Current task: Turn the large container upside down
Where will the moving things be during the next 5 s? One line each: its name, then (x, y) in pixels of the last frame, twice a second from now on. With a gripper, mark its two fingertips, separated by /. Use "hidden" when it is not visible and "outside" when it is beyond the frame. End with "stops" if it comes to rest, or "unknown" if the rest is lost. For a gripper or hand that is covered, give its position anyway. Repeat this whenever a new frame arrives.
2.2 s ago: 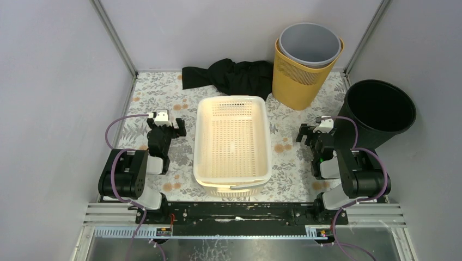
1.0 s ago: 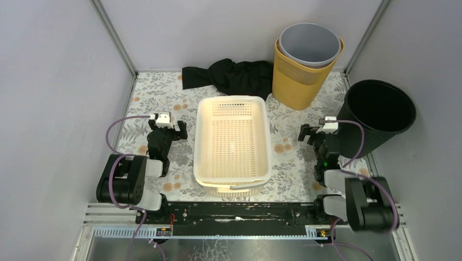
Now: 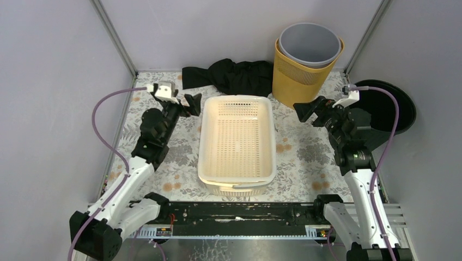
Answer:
robot's left gripper: (178, 90)/(200, 93) (175, 91)/(194, 87) (188, 102)/(204, 99) (190, 115)/(205, 111) (189, 125)/(203, 120) (191, 120)/(206, 115) (193, 120)/(209, 114) (189, 119)/(206, 115) (186, 120)/(205, 116) (177, 118)/(197, 112) (179, 120)/(200, 116)
robot's right gripper: (295, 104)/(312, 106) (283, 115)/(295, 119) (283, 118)/(294, 125) (281, 122)/(292, 130) (287, 115)/(300, 123) (287, 112)/(300, 120) (288, 122)/(300, 127) (289, 123)/(301, 128) (286, 119)/(297, 125) (288, 114)/(297, 118) (279, 120)/(288, 122)

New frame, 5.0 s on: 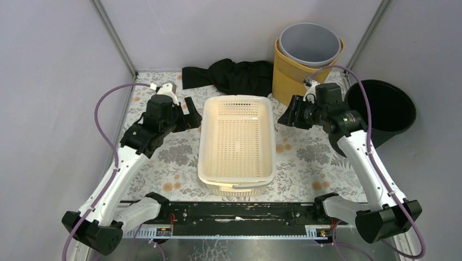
white perforated basket: (237, 141) (237, 141) (237, 141) (237, 141) (238, 140) (240, 137) (245, 130) (258, 120) (263, 115) stops
large cream basket with handles: (237, 146) (237, 146) (237, 146) (237, 146) (238, 145) (240, 142) (245, 137) (257, 128) (263, 124) stops
robot's left gripper: (180, 121)/(200, 117) (186, 125)/(208, 124) (189, 134)/(211, 133) (193, 144)/(214, 144) (198, 143)/(216, 143) (204, 139)/(220, 139) (209, 130)/(225, 130) (222, 118)/(238, 118) (215, 113)/(236, 112) (206, 114)/(226, 112) (207, 115)/(227, 112)
robot's right gripper: (279, 121)/(287, 122) (277, 124)/(285, 124) (270, 134)/(283, 133) (265, 143)/(278, 141) (269, 142)/(275, 141) (270, 137)/(275, 136) (276, 131)/(280, 130) (288, 118)/(292, 119) (286, 114)/(303, 117) (288, 106)/(309, 110) (285, 106)/(305, 111)

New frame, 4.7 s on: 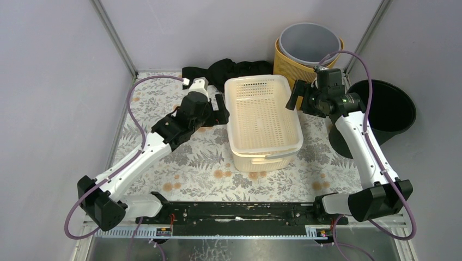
white perforated basket: (263, 115) (263, 115) (263, 115) (263, 115) (263, 115) (264, 116) (264, 113) (253, 104) (231, 92) (209, 104) (186, 116)
robot's left gripper: (207, 114)/(227, 112) (208, 115)/(228, 112) (207, 117)/(227, 114) (217, 113)/(238, 110) (227, 116)/(236, 115) (232, 111)/(233, 111) (232, 103)/(233, 103) (224, 90)/(225, 90) (199, 81)/(200, 81) (172, 98)/(173, 98) (151, 112)/(152, 112)
robot's right gripper: (287, 106)/(308, 111) (283, 107)/(301, 111) (279, 109)/(295, 112) (284, 110)/(297, 113) (285, 117)/(298, 119) (286, 120)/(300, 122) (291, 118)/(305, 120) (296, 115)/(310, 118) (296, 115)/(311, 117) (291, 115)/(304, 117) (288, 114)/(301, 115)

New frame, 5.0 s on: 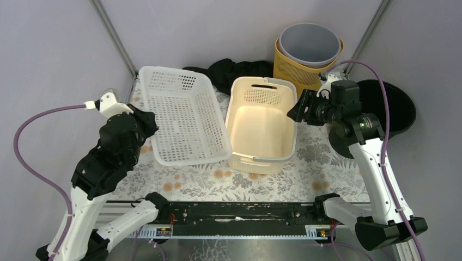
white perforated basket: (184, 117) (179, 127) (174, 127) (170, 119) (178, 118) (190, 119) (202, 126) (218, 134) (221, 135) stops
large cream basket with handles: (261, 125) (261, 125) (261, 125) (261, 125) (262, 126) (275, 129) (298, 135) (302, 136) stops
robot's left gripper: (151, 113)/(152, 112) (146, 126)/(147, 125) (141, 129)/(141, 128) (143, 123)/(144, 122) (149, 118)/(150, 117) (160, 117)/(161, 116) (171, 118)/(172, 117) (193, 122)/(194, 122) (191, 126)/(200, 122) (187, 132)/(202, 125) (209, 122)/(228, 117)
robot's right gripper: (288, 114)/(301, 115) (287, 114)/(299, 116) (284, 114)/(297, 116) (279, 115)/(290, 118) (265, 128)/(277, 127) (293, 131)/(304, 130) (312, 124)/(326, 127) (292, 108)/(307, 112) (287, 111)/(300, 113) stops

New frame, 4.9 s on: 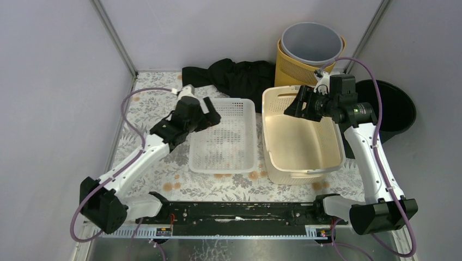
robot's left gripper: (201, 123)/(220, 116) (224, 131)/(237, 128) (208, 134)/(217, 132) (191, 130)/(200, 126) (205, 133)/(222, 129) (212, 135)/(231, 132) (214, 133)/(234, 130) (217, 134)/(236, 131) (223, 134)/(242, 131) (226, 134)/(246, 131) (232, 132)/(251, 129)
robot's right gripper: (285, 112)/(297, 115) (285, 113)/(297, 115) (285, 113)/(297, 115) (283, 114)/(295, 116) (281, 115)/(294, 117) (278, 115)/(295, 118) (278, 115)/(295, 118) (278, 117)/(296, 119) (278, 119)/(295, 121) stops

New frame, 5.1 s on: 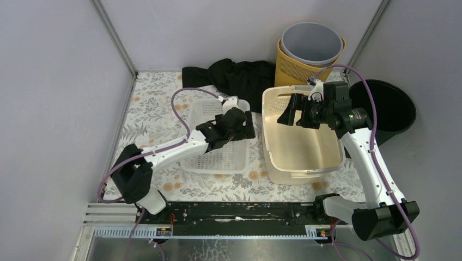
white perforated basket: (216, 136) (214, 136) (212, 136) (209, 134) (209, 127) (219, 113) (218, 117) (217, 120) (219, 130) (219, 139) (221, 141)
robot's left gripper: (233, 132)/(252, 130) (235, 134)/(253, 133) (235, 134)/(249, 134) (238, 134)/(240, 134) (237, 121)/(239, 121) (227, 100)/(228, 99) (220, 107)/(221, 106) (207, 102)/(206, 101) (204, 109)/(203, 108) (203, 118)/(202, 116) (205, 120)/(201, 115)

